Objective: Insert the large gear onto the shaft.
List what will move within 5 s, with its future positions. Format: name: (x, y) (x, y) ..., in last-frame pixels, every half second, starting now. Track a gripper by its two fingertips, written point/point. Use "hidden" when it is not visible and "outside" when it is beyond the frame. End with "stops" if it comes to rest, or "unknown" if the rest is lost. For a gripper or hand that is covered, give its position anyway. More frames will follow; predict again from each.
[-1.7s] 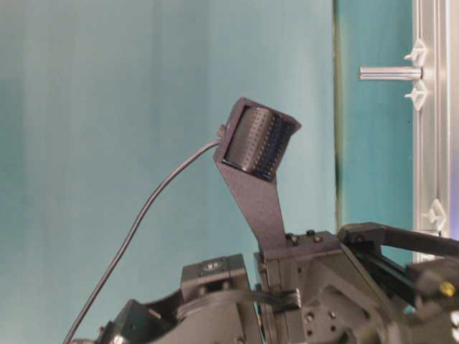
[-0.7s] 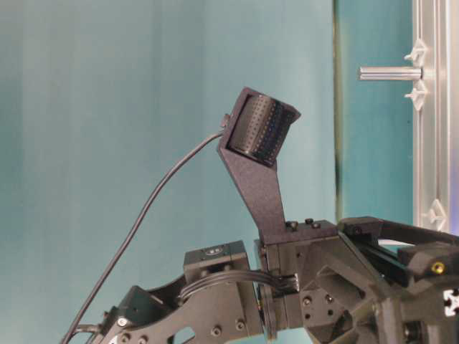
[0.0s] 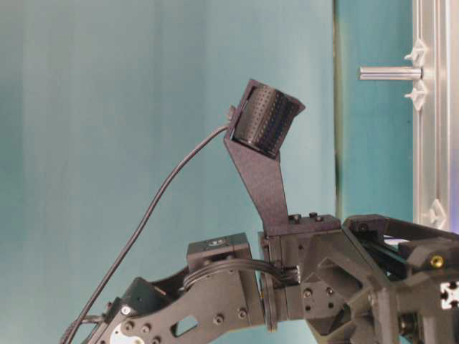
large blue gear: hidden hidden hidden hidden hidden hidden hidden (448, 245) (407, 177) (368, 106) (355, 74)
black robot gripper: outside outside outside outside outside outside outside (449, 254)/(439, 230) (409, 181)/(381, 168) (366, 106)/(344, 105) (353, 70)/(336, 74)

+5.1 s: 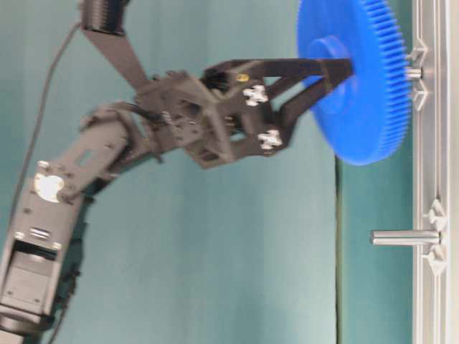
large blue gear: (354, 71) (342, 72) (349, 63) (357, 54) (360, 73) stops
black robot gripper: (352, 67)/(336, 70) (339, 69)/(324, 70) (347, 58)/(333, 60) (356, 46)/(342, 49) (358, 72)/(344, 72) (359, 72)/(346, 72) (362, 59)/(350, 61) (361, 57)/(350, 60) (359, 60)/(350, 62) (353, 64)/(345, 65) (347, 60)/(340, 63)

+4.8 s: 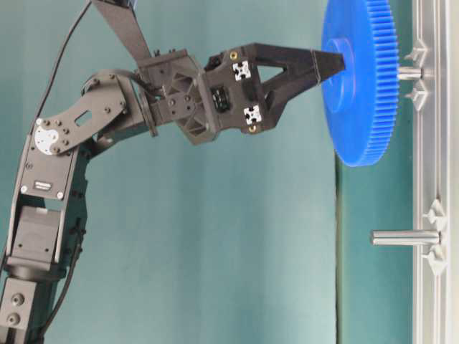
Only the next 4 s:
large blue gear: (360, 74) (361, 73) (362, 73) (362, 73) (362, 73) (362, 73) (398, 74) (410, 74) (410, 74)
black robot gripper: (344, 62)/(337, 64) (354, 57)/(347, 61) (356, 53)/(348, 59) (339, 51)/(333, 55) (313, 59)/(309, 61) (271, 65)/(267, 67) (313, 68)/(308, 69) (269, 99)/(264, 101) (217, 125)/(213, 126)

